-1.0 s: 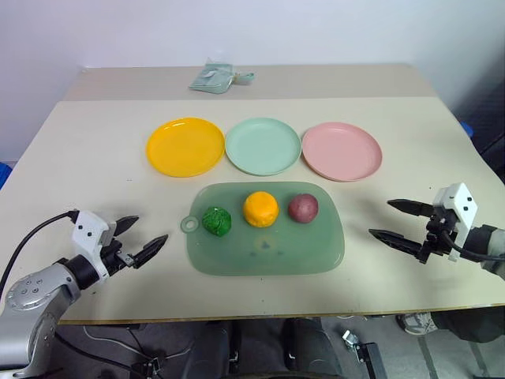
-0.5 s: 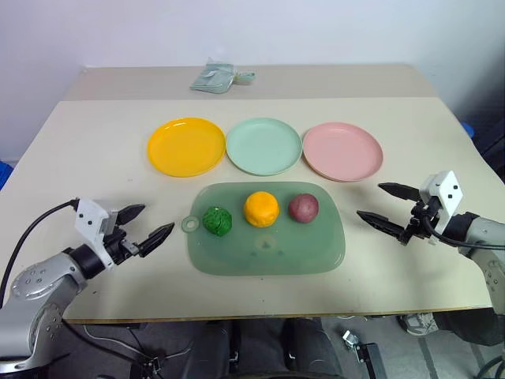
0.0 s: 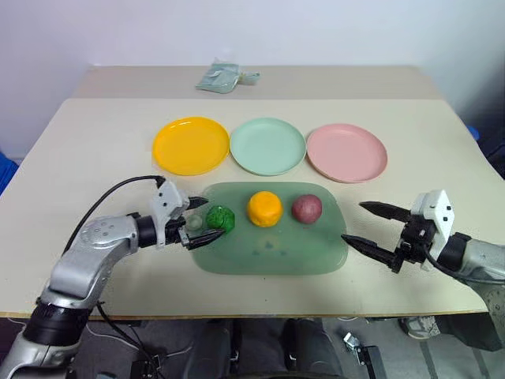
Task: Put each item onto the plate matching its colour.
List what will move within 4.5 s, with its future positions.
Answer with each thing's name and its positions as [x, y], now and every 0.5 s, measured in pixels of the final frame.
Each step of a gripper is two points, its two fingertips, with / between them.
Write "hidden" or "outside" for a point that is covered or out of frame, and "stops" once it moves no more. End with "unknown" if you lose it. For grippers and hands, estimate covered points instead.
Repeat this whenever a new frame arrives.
green round vegetable: [220, 220] [205, 178] [264, 144] [269, 156] [272, 163] [272, 163] [272, 163] [272, 163] [272, 163] [267, 163]
yellow-orange fruit: [264, 209] [267, 209] [267, 209] [269, 211] [272, 209] [269, 202] [267, 194] [265, 189] [196, 144] [196, 156]
left gripper: [209, 201]/[225, 231] [200, 166]/[216, 181] [259, 130]/[276, 144] [270, 170]/[279, 193] [278, 195]/[280, 216] [270, 186]/[277, 212] [263, 176]/[273, 209] [257, 178]/[267, 203] [188, 140]/[208, 153] [200, 146]/[222, 175]
right gripper: [359, 204]/[341, 235] [365, 198]/[343, 230] [350, 184]/[326, 215] [351, 189]/[326, 220] [350, 191]/[326, 221] [346, 189]/[322, 219] [342, 186]/[319, 217] [342, 189]/[318, 220] [338, 186]/[315, 217] [327, 193]/[305, 220]

